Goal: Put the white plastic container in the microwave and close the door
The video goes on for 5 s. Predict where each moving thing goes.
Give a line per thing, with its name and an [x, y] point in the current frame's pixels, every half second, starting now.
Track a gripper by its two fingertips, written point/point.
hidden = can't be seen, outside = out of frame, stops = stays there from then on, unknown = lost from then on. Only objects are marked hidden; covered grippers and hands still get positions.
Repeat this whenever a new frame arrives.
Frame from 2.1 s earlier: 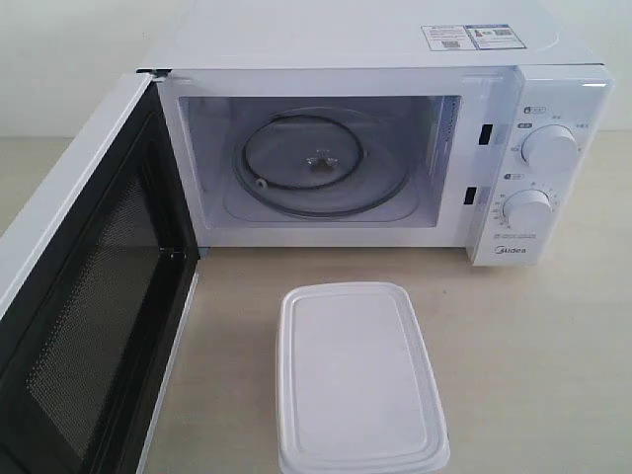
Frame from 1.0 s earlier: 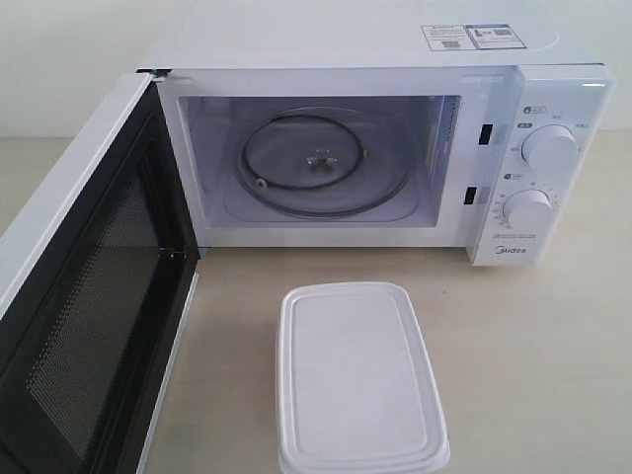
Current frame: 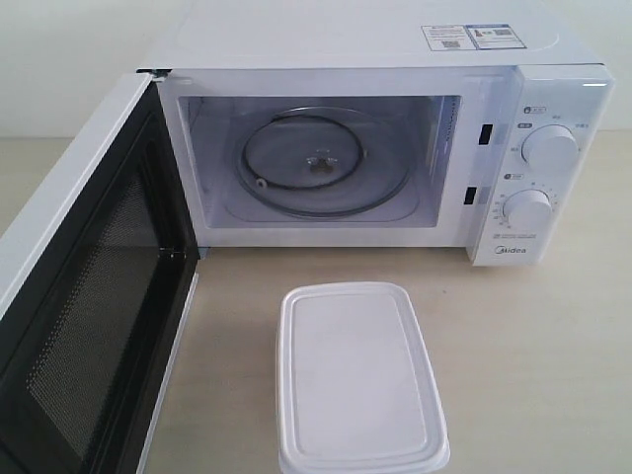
white plastic container: [358, 378] [358, 378] [358, 378] [358, 378] [358, 378] [358, 378] [358, 378] [357, 378] [353, 376] [346, 368] [346, 364]
right gripper: outside outside [596, 83]/[558, 170] [530, 93]/[511, 144] [478, 141]/[480, 150] [462, 264]/[480, 282] [421, 337]/[450, 363] [403, 353]/[432, 374] [395, 354]/[418, 367] [401, 343]/[414, 352] [412, 337]/[425, 347]

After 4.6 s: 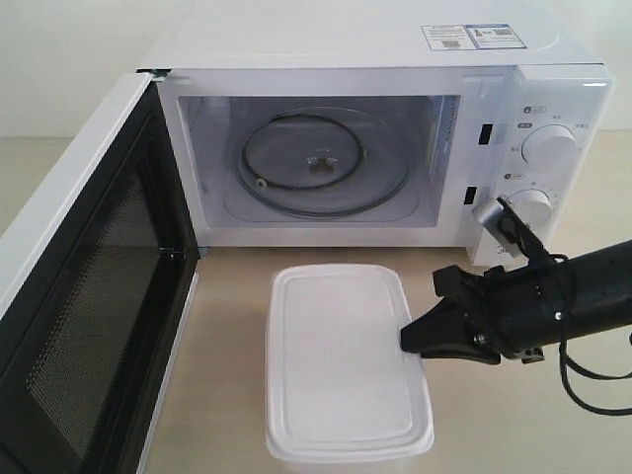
white plastic container: [347, 365] [346, 364] [343, 357] [341, 323] [342, 288] [347, 257] [358, 235] [334, 204] [327, 204] [332, 157] [301, 153]
right gripper: [403, 339]/[416, 348] [414, 337]/[427, 347] [422, 332]/[434, 342] [419, 305]/[422, 324] [419, 277]/[408, 306] [420, 252]/[399, 290] [421, 233]/[401, 273] [391, 187]/[374, 236] [365, 173]/[355, 230] [368, 108]/[355, 171] [322, 110]/[316, 171]

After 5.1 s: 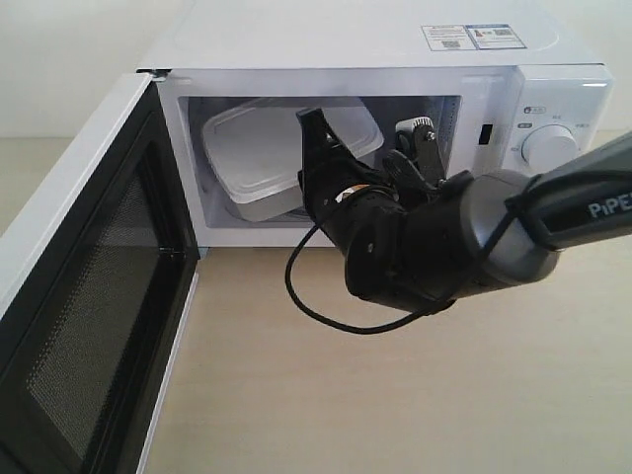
white plastic container: [292, 154] [310, 152] [320, 154] [322, 155] [322, 155] [322, 155] [322, 155] [324, 147] stops
right gripper: [309, 114]/[305, 174] [324, 111]/[318, 169] [314, 115]/[310, 164] [276, 139]/[294, 183] [270, 173]/[339, 192] [275, 210]/[398, 198] [262, 227]/[418, 199] [273, 208]/[419, 192] [251, 206]/[400, 187] [254, 245]/[422, 204] [294, 324]/[443, 251]

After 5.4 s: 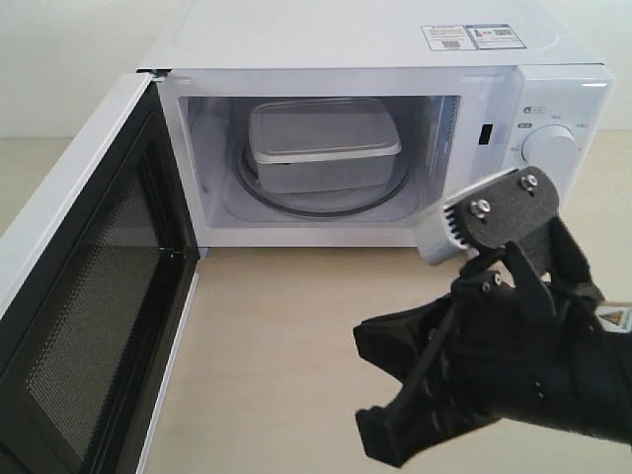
right gripper: [367, 435]/[359, 341] [387, 472]/[355, 433] [387, 472]/[355, 433] outside outside outside outside outside outside outside outside

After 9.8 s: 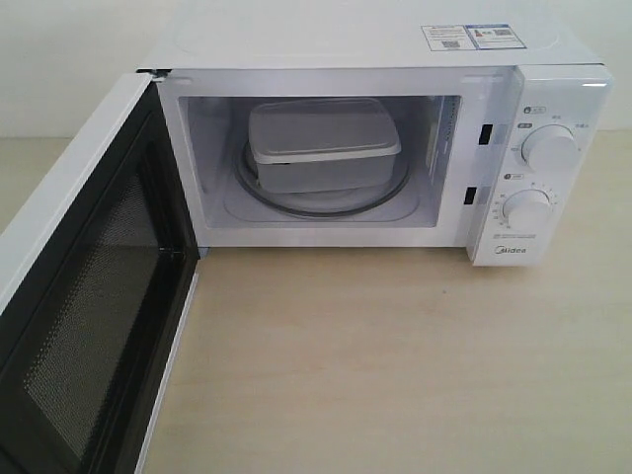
microwave door: [87, 306] [87, 306] [160, 308] [262, 291] [294, 272] [331, 232] [332, 215] stops
left gripper: outside outside [93, 235]/[90, 242] [112, 193]/[109, 199] [246, 221]/[243, 229] [281, 195]/[278, 202] [275, 174]/[272, 181] [163, 197]/[160, 204] [33, 247]/[34, 259] [32, 241]/[34, 253] [32, 236]/[34, 248]
right gripper: outside outside outside outside outside outside outside outside outside [562, 87]/[560, 100] [470, 199]/[469, 207]

